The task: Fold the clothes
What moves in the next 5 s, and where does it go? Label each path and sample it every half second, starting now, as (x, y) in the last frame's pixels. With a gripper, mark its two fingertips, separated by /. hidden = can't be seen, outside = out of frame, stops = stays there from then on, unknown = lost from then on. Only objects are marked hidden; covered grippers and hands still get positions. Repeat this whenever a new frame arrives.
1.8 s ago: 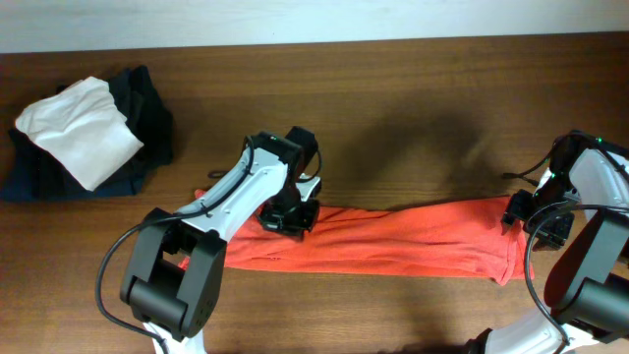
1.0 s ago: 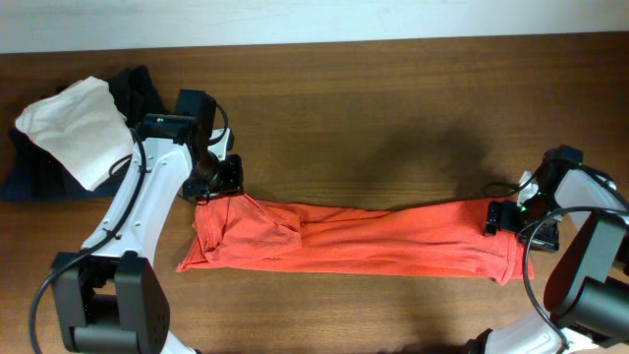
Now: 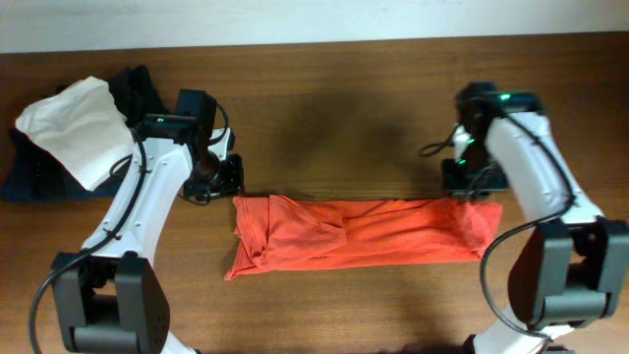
red T-shirt with white logo: (359, 233) (353, 232) (352, 232) (353, 231) (354, 231) (281, 210) (292, 218) (304, 224) (310, 231) (316, 237) (311, 232)
robot's left gripper: (225, 195)/(244, 192) (225, 195)/(244, 192) (225, 194)/(244, 191) (219, 198)/(250, 192) (241, 241)/(273, 238) (204, 192)/(207, 191) (300, 204)/(304, 205) (300, 193)/(303, 194) (320, 234)/(324, 235) (293, 176)/(317, 182) (262, 179)/(285, 177)
robot's right gripper: (460, 203)/(462, 203) (394, 218)/(419, 218) (418, 233)/(420, 233) (400, 220)/(421, 219) (435, 206)/(469, 209) (440, 207)/(479, 209) (440, 207)/(481, 209) (438, 207)/(483, 210) (437, 207)/(484, 209) (411, 202)/(455, 204) (298, 251)/(313, 239)

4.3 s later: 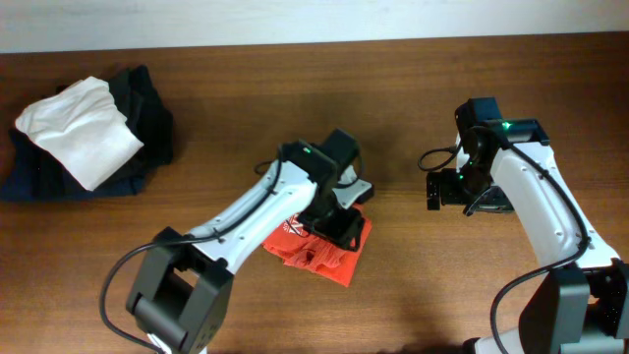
red T-shirt with white logo: (318, 239) (313, 234) (311, 228) (332, 215) (345, 209) (332, 186) (291, 137) (291, 137) (305, 169) (306, 172) (281, 156)
robot's left gripper: (337, 239)/(358, 249) (256, 157)/(280, 157) (266, 186)/(289, 185) (274, 210)/(297, 210) (288, 186)/(317, 184) (334, 218)/(335, 218) (237, 142)/(266, 129) (250, 98)/(286, 101) (267, 190)/(299, 177) (257, 131)/(291, 128) (323, 156)/(324, 156)
robot's right gripper: (435, 206)/(485, 209) (337, 219)/(354, 210) (338, 287)/(360, 277) (379, 256)/(407, 246) (420, 219)/(464, 216) (422, 221)/(467, 219) (422, 221)/(467, 219) (416, 223)/(461, 222) stops

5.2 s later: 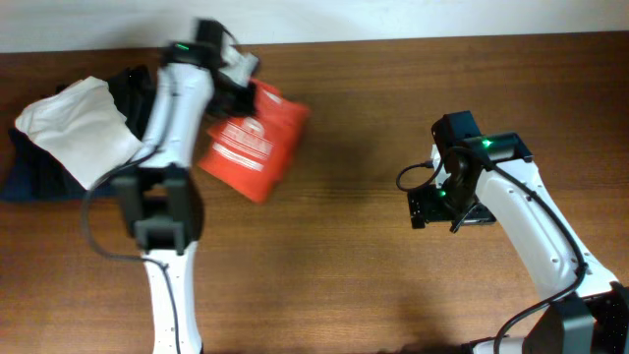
red T-shirt with white logo: (255, 140) (106, 115) (69, 121) (59, 126) stops
robot's left gripper: (257, 113)/(259, 113) (59, 69)/(60, 68) (1, 90)/(51, 69) (177, 130)/(227, 128) (136, 186)/(200, 189) (127, 222)/(193, 223) (128, 222)/(194, 224) (128, 222)/(194, 224) (128, 222)/(194, 224) (127, 243)/(193, 244) (162, 225)/(216, 225)
robot's right gripper: (417, 222)/(463, 220) (417, 222)/(464, 220) (415, 219)/(464, 216) (391, 214)/(435, 215) (451, 210)/(510, 210) (466, 230)/(528, 232) (485, 225)/(547, 230) (434, 218)/(486, 209) stops

